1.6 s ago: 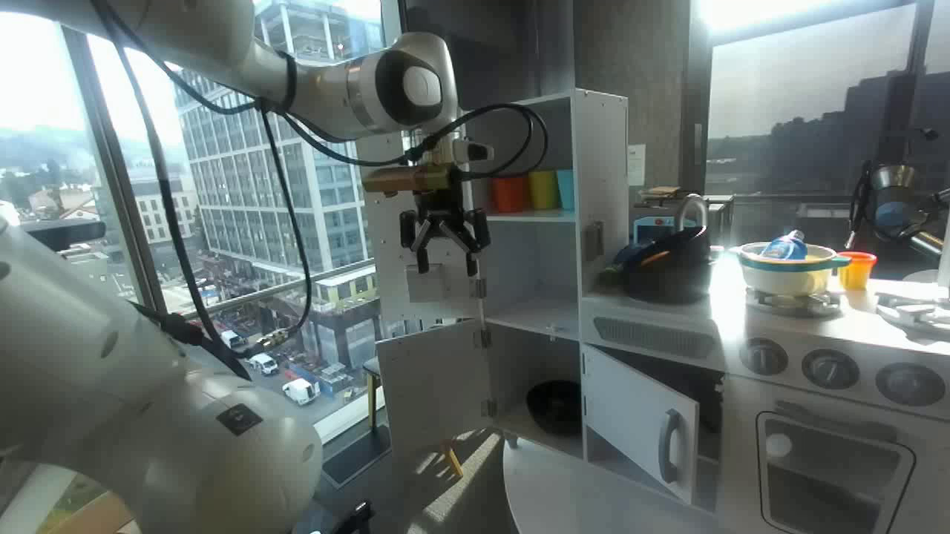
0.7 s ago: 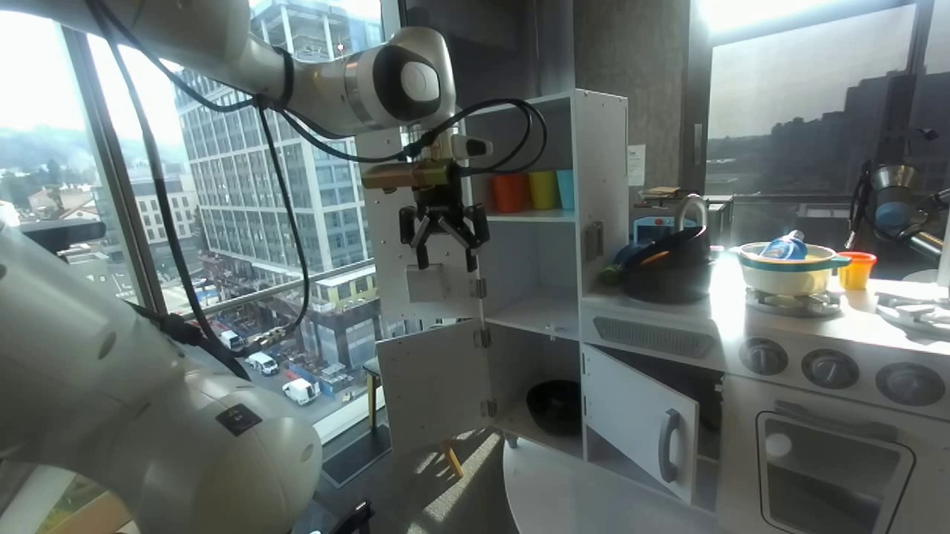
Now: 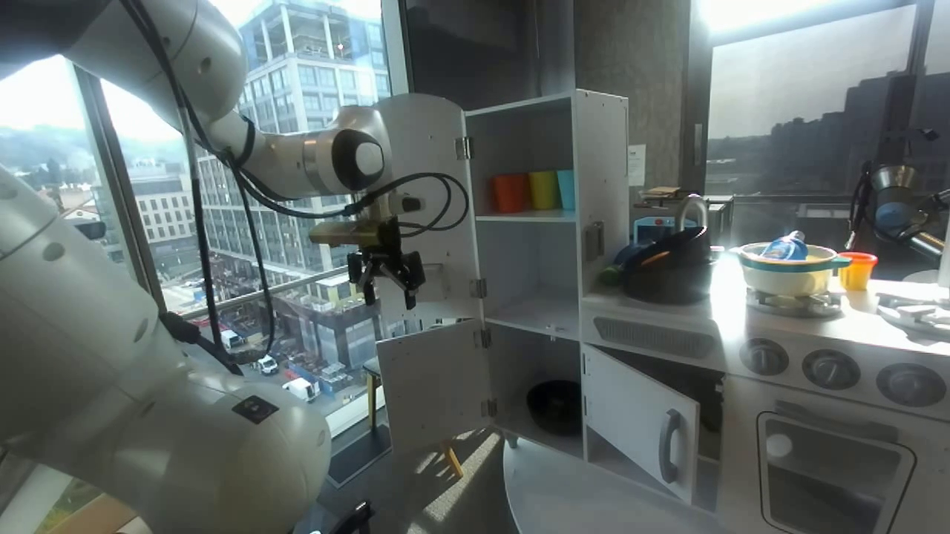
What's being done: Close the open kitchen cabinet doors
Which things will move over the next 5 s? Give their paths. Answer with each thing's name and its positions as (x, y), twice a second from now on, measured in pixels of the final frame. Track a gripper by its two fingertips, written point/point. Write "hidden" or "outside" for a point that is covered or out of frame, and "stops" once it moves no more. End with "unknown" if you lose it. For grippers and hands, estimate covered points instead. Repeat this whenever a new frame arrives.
small white fridge door: (436, 386) (436, 386) (436, 386) (436, 386) (442, 388) (486, 396) (519, 401) (524, 398) (528, 395) stops
gripper: (412, 308)/(374, 305) (412, 323)/(384, 313) (407, 343)/(382, 334) (422, 341)/(399, 334) (444, 344)/(423, 337) (474, 352)/(455, 348) (506, 334)/(489, 331) (441, 284)/(418, 280) (388, 186)/(364, 175) (335, 109)/(314, 92) (344, 111)/(331, 94)

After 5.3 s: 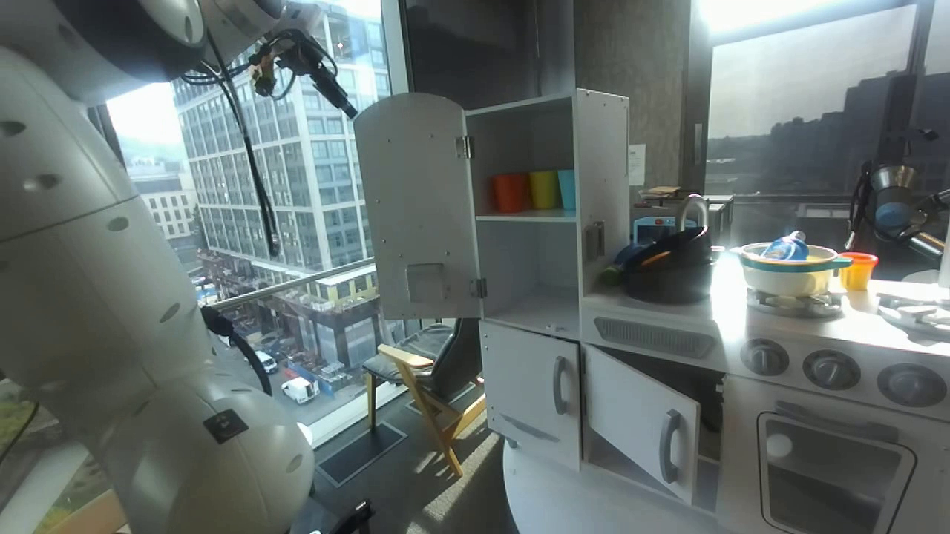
arched white fridge door: (419, 208) (419, 208) (420, 207) (421, 206) (416, 209) (416, 215) (436, 221) (470, 220) (498, 215) (507, 211) (515, 208)
gripper: (355, 114)/(345, 98) (366, 117)/(361, 104) (382, 138)/(378, 128) (391, 145)/(386, 135) (377, 134)/(378, 128) (371, 123)/(380, 122) (384, 126)/(401, 128) (420, 122)/(439, 120) (496, 163)/(498, 143) (517, 170)/(514, 144) (512, 194)/(507, 169)

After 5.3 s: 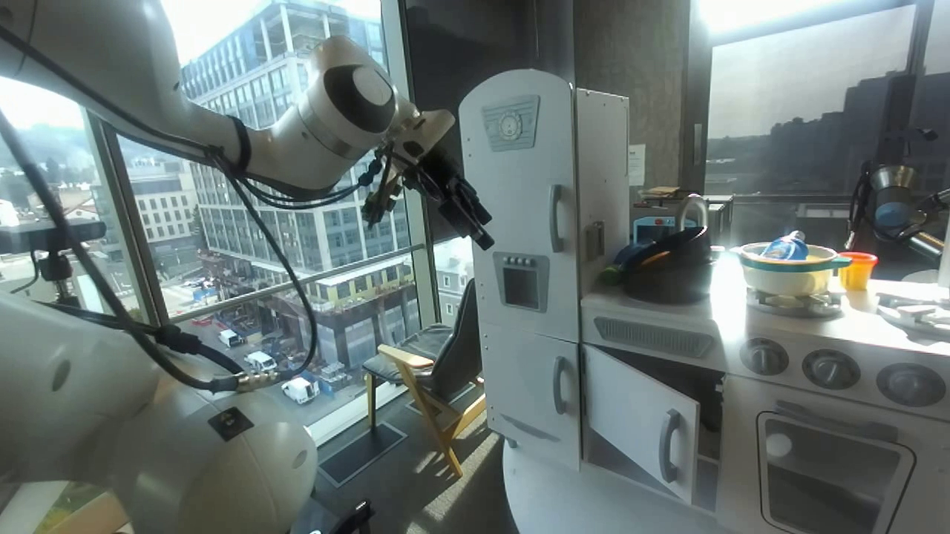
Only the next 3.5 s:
white cabinet door with gray handle: (640, 420) (640, 420) (640, 420) (640, 420) (640, 420) (640, 420) (645, 414) (653, 403)
gripper: (492, 242)/(489, 220) (487, 312)/(472, 293) (490, 312)/(475, 296) (552, 360)/(538, 344) (584, 405)/(570, 385) (615, 422)/(601, 395) (636, 423)/(624, 393) (640, 420)/(629, 389)

